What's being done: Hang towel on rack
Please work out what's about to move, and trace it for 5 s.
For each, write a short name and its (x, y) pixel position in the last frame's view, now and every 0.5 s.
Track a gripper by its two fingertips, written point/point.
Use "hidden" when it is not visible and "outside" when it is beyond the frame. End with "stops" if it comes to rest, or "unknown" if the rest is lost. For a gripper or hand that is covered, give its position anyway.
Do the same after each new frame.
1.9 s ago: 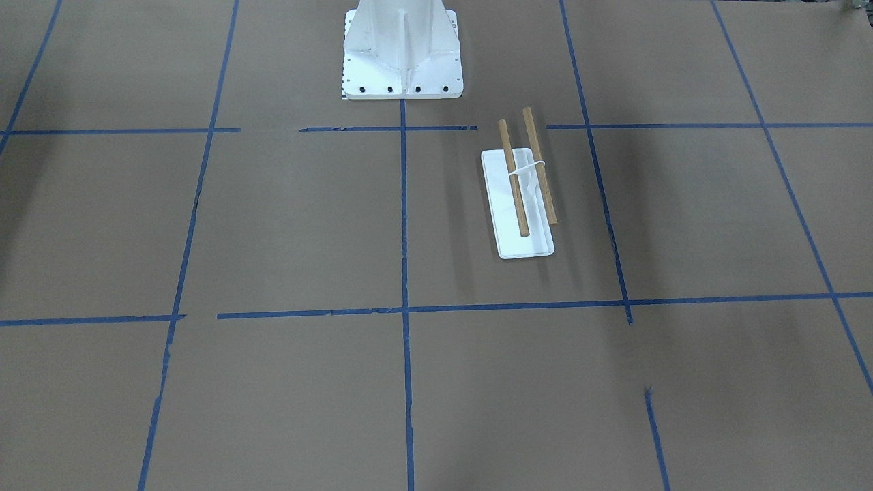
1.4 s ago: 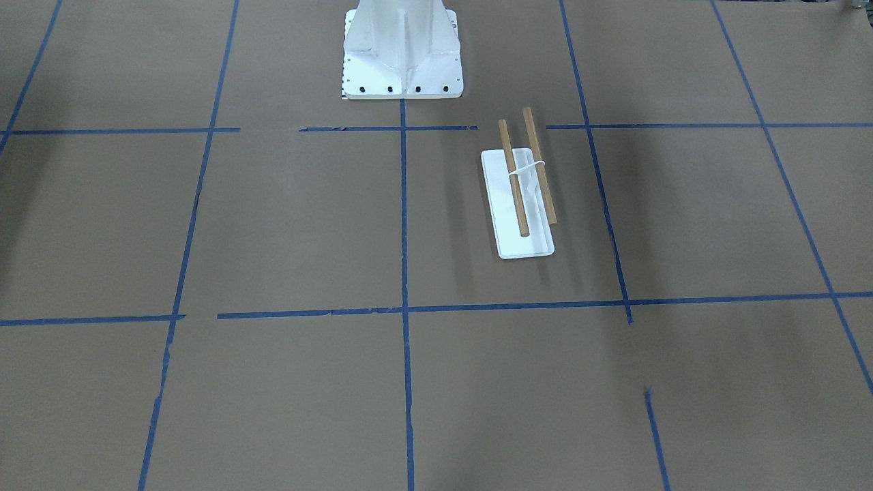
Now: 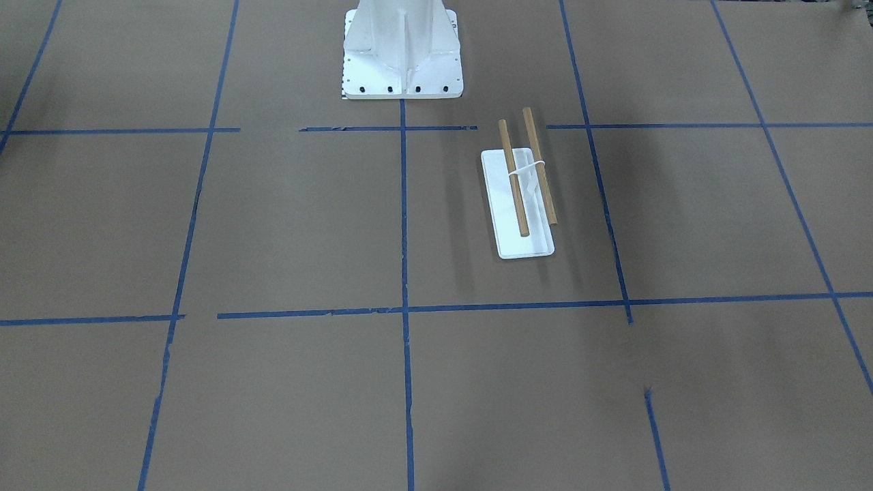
purple towel: hidden hidden hidden hidden hidden hidden hidden hidden hidden (48, 310) (192, 265)
robot's left gripper: outside outside outside outside outside outside outside outside outside/(868, 209) (838, 249)/(787, 232) (735, 268)/(691, 256)
robot's right gripper: outside outside outside outside outside outside outside outside outside outside (187, 237)/(181, 239)

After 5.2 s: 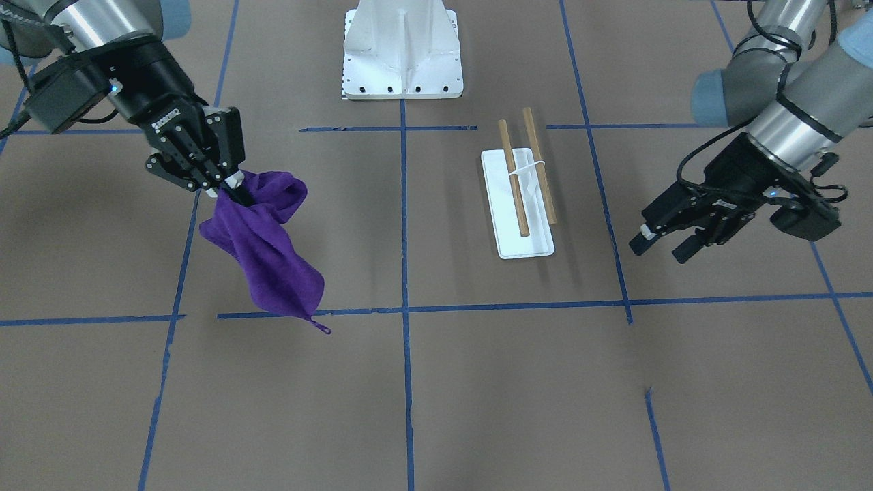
purple towel: (265, 243) (335, 195) (377, 157) (388, 145) (392, 139) (395, 133) (397, 126) (398, 122) (411, 143) (449, 205) (452, 197)
robot's left gripper: (680, 262)/(640, 253) (565, 226)/(534, 229) (498, 195)/(471, 209) (466, 179)/(442, 199) (438, 161)/(411, 180) (431, 160)/(404, 178) (416, 168)/(409, 172) (413, 164)/(412, 164) (413, 160)/(412, 161) (419, 162)/(418, 162) (428, 166)/(427, 166)
robot's right gripper: (239, 212)/(234, 215) (325, 154)/(321, 157) (369, 114)/(365, 117) (380, 99)/(375, 103) (381, 95)/(377, 99) (390, 85)/(386, 89) (391, 79)/(387, 83) (394, 74)/(388, 80) (415, 42)/(377, 81) (417, 9)/(372, 60) (355, 4)/(312, 50)

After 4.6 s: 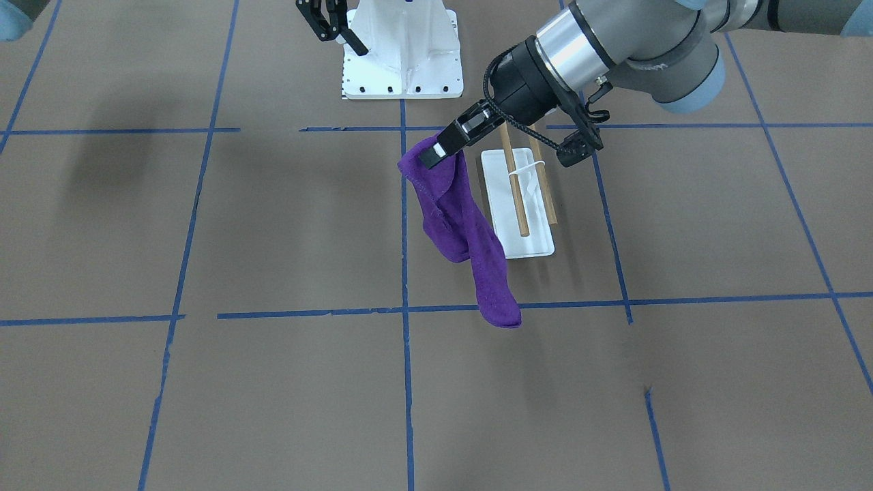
purple towel: (460, 222) (449, 188) (438, 154) (431, 149) (424, 150) (421, 151) (461, 150) (501, 149) (529, 152) (534, 159) (531, 164)
robot's left gripper: (423, 164)/(422, 164) (427, 163)/(426, 163) (431, 131)/(430, 131) (410, 111)/(410, 111) (370, 108)/(369, 108) (405, 122)/(405, 122) (456, 132)/(455, 132) (521, 127)/(520, 127) (579, 147)/(579, 147) (605, 169)/(604, 169) (614, 170)/(601, 181)
robot's right gripper: (406, 4)/(362, 53) (339, 12)/(295, 54) (290, 89)/(238, 115) (232, 173)/(176, 190) (109, 206)/(48, 226) outside outside outside stops

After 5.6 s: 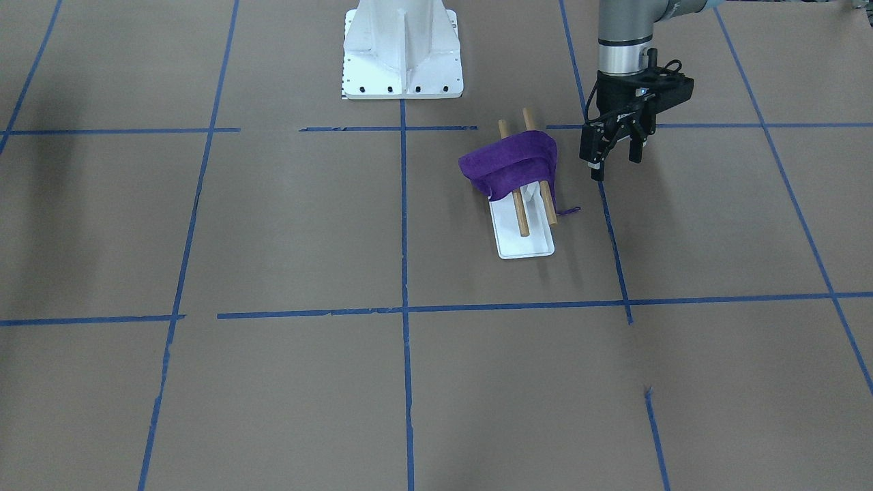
robot's left gripper: (632, 165)/(597, 182) (687, 180)/(640, 192) (791, 202)/(732, 204) outside/(868, 210) outside outside outside stops

